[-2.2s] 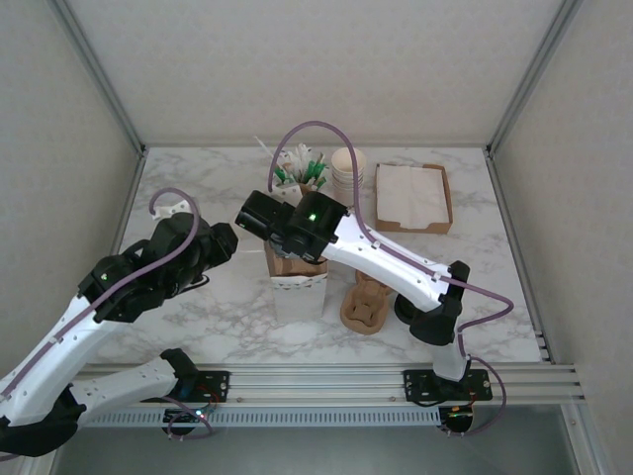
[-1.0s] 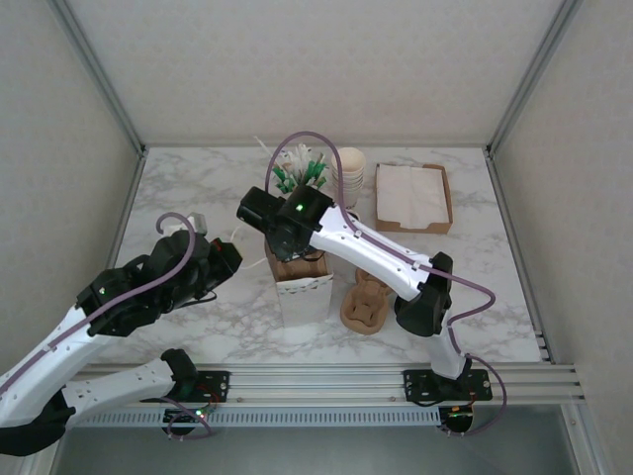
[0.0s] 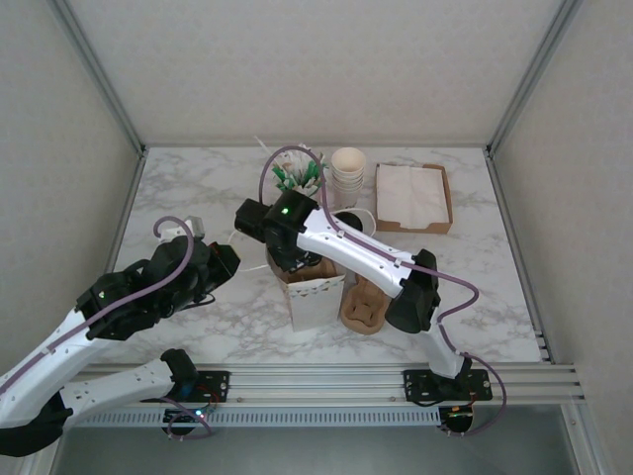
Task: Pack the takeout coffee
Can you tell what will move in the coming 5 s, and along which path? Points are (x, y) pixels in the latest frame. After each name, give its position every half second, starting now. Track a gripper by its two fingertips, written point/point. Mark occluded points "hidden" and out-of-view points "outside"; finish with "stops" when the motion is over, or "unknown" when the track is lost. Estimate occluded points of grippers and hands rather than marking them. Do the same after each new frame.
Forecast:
brown pulp cup carrier: (308, 264) (308, 268) (309, 272) (310, 276) (310, 278) (311, 278) stops
robot's left gripper: (233, 254)/(235, 252) (232, 254)/(234, 253) (233, 255)/(235, 254) (235, 256)/(238, 254) (238, 257)/(240, 255) (240, 258)/(243, 256) (239, 257)/(242, 255) (239, 257)/(242, 255) (232, 258)/(253, 248) (206, 246)/(237, 232) (187, 242)/(218, 232)
robot's right gripper: (300, 261)/(311, 255) (301, 262)/(311, 256) (304, 275)/(314, 270) (300, 271)/(316, 265) (299, 255)/(322, 248) (303, 241)/(315, 238) (301, 253)/(312, 251) (304, 252)/(322, 247) (307, 233)/(334, 227) (311, 239)/(331, 234) (315, 247)/(326, 244)

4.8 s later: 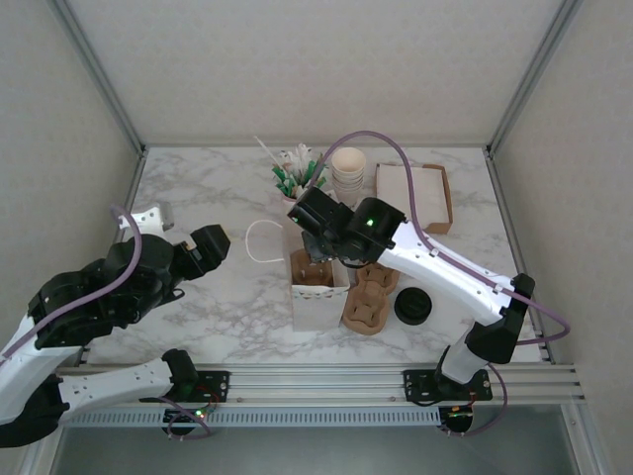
white paper bag with handles: (316, 268) (315, 269) (315, 269) (315, 269) (294, 268) (274, 271) stops
brown pulp cup carrier: (315, 279) (315, 281) (315, 281) (315, 281) (298, 281) (276, 283) stops
robot's left gripper: (188, 242)/(222, 230) (190, 243)/(217, 235) (198, 246)/(223, 239) (243, 246)/(262, 242) (239, 240)/(239, 240) (227, 244)/(228, 244) (187, 251)/(217, 240) (164, 252)/(195, 239) (160, 270)/(176, 258) (177, 286)/(193, 274) (200, 305)/(215, 294)
robot's right gripper: (315, 244)/(329, 240) (315, 248)/(326, 245) (371, 212)/(392, 210) (396, 221)/(420, 224) (394, 227)/(416, 232) (373, 229)/(399, 232) (355, 228)/(384, 225) (341, 232)/(369, 226) (337, 228)/(364, 223) stops

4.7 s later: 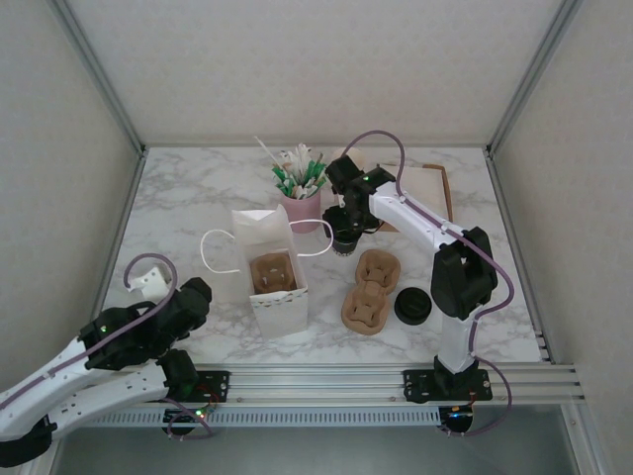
white paper bag with handles: (271, 271) (271, 271) (272, 271) (274, 270) (280, 269) (288, 266) stops
brown pulp cup carrier: (275, 283) (275, 283) (275, 283) (276, 283) (282, 281) (289, 279) (294, 278) stops
black lidded coffee cup: (345, 233) (345, 231) (346, 228) (349, 219) (362, 188) (362, 182) (357, 185) (354, 183) (346, 186) (322, 213) (306, 232)
robot's left gripper: (184, 293)/(200, 281) (212, 315)/(226, 305) (232, 325)/(242, 316) (248, 331)/(256, 323) (261, 332)/(271, 324) (264, 331)/(279, 325) (265, 330)/(279, 324) (233, 303)/(254, 294) (166, 251)/(203, 246) (233, 204)/(266, 207) (245, 205)/(273, 214)
robot's right gripper: (334, 231)/(361, 226) (335, 231)/(361, 225) (334, 228)/(359, 223) (336, 218)/(361, 212) (355, 181)/(384, 177) (362, 185)/(393, 178) (345, 202)/(376, 190) (365, 182)/(399, 171) (340, 199)/(372, 184) (314, 232)/(341, 215) (305, 241)/(332, 225)

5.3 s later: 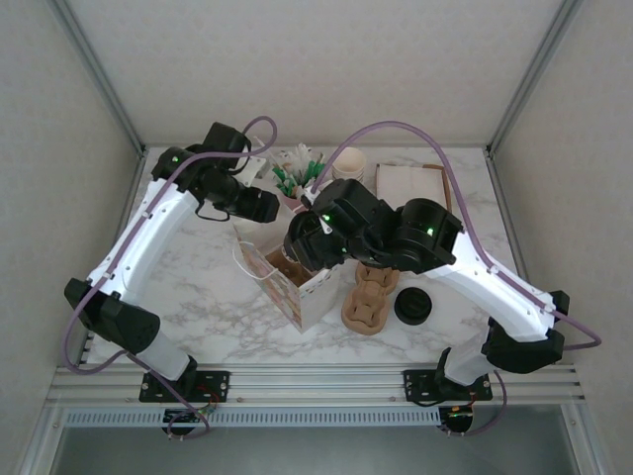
black lidded coffee cup: (304, 237) (298, 243) (296, 246) (302, 245) (302, 246) (292, 252) (290, 257) (291, 260) (288, 261) stops
robot's left gripper: (249, 208)/(276, 216) (253, 212)/(270, 217) (257, 215)/(262, 217) (265, 219)/(267, 219) (254, 228)/(275, 228) (217, 219)/(244, 214) (205, 239)/(225, 230) (214, 259)/(229, 249) (222, 277)/(236, 267) (228, 283)/(241, 274) (228, 282)/(242, 273)
robot's right gripper: (303, 245)/(329, 229) (296, 250)/(322, 234) (289, 258)/(313, 241) (297, 251)/(319, 235) (302, 254)/(321, 237) (295, 260)/(309, 239) (294, 264)/(304, 242) (296, 272)/(307, 251) (292, 271)/(302, 251) (286, 272)/(296, 253) (284, 272)/(295, 252)

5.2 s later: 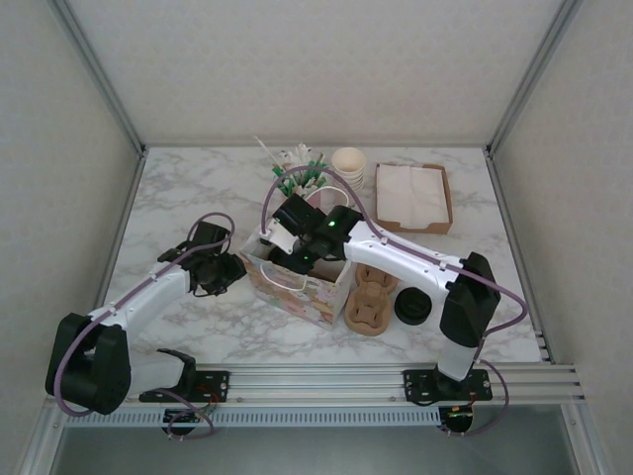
robot's left gripper: (228, 282)/(242, 273) (229, 282)/(242, 273) (229, 282)/(243, 273) (227, 282)/(240, 273) (225, 281)/(239, 272) (224, 279)/(238, 270) (221, 273)/(236, 263) (217, 267)/(234, 255) (207, 225)/(233, 211) (234, 154)/(261, 145) (266, 152)/(282, 148)
robot's right gripper: (285, 272)/(296, 253) (282, 269)/(294, 250) (287, 278)/(299, 259) (287, 280)/(299, 262) (285, 280)/(297, 262) (287, 277)/(301, 261) (287, 275)/(309, 255) (281, 257)/(310, 237) (294, 227)/(329, 209) (355, 227)/(393, 217) (376, 247)/(414, 241)

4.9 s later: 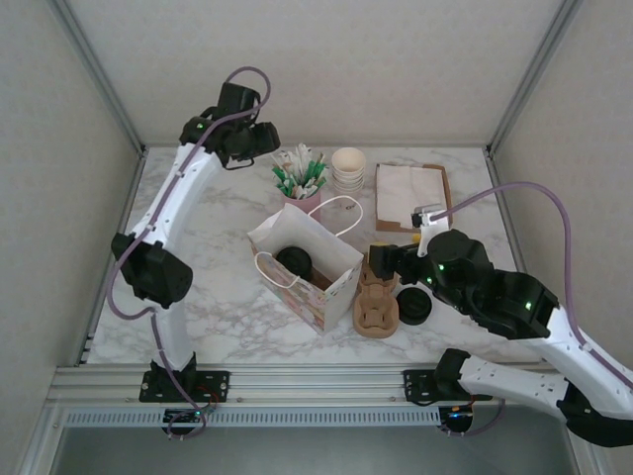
white wrapped straw: (276, 161) (278, 162) (280, 165) (276, 152) (277, 154) (279, 155) (276, 160) (267, 168) (285, 211) (310, 237) (320, 242)
robot's left gripper: (262, 148)/(280, 143) (268, 150)/(279, 147) (271, 145)/(273, 144) (260, 116)/(261, 115) (215, 107)/(216, 106) (234, 124)/(235, 124) (272, 111)/(272, 111) (253, 114)/(254, 114) (273, 184)/(273, 184) (290, 205)/(299, 209) (279, 196)/(298, 206)
robot's right gripper: (374, 245)/(411, 238) (376, 249)/(413, 243) (376, 249)/(413, 244) (376, 249)/(414, 244) (389, 237)/(427, 237) (380, 233)/(419, 234) (384, 233)/(422, 235) (383, 235)/(422, 235) (378, 236)/(418, 234) stops

